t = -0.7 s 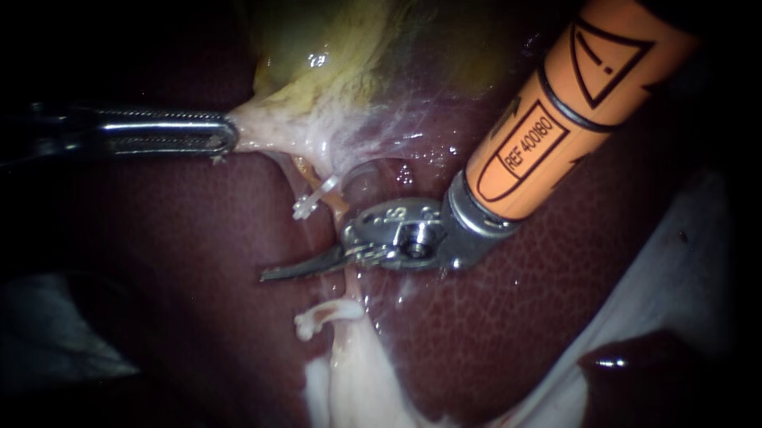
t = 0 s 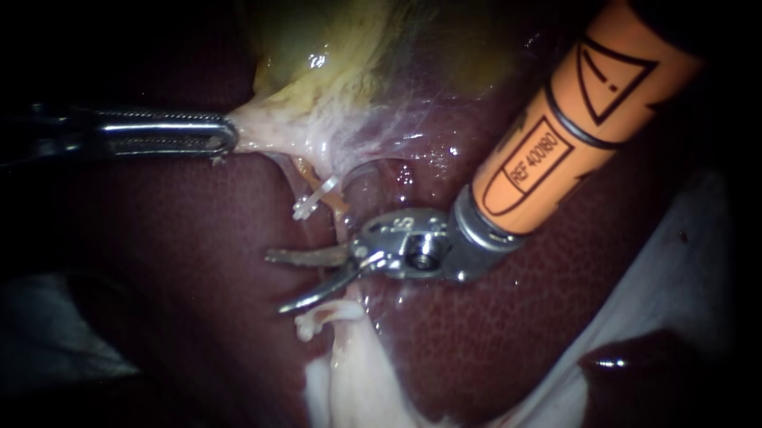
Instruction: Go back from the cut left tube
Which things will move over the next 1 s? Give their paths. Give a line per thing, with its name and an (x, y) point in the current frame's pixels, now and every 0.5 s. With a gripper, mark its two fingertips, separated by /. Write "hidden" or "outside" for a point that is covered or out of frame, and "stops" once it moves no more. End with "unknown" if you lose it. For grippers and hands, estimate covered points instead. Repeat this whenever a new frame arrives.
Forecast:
right gripper: (265, 254)/(279, 313) (382, 234)/(393, 306) (467, 210)/(473, 284)

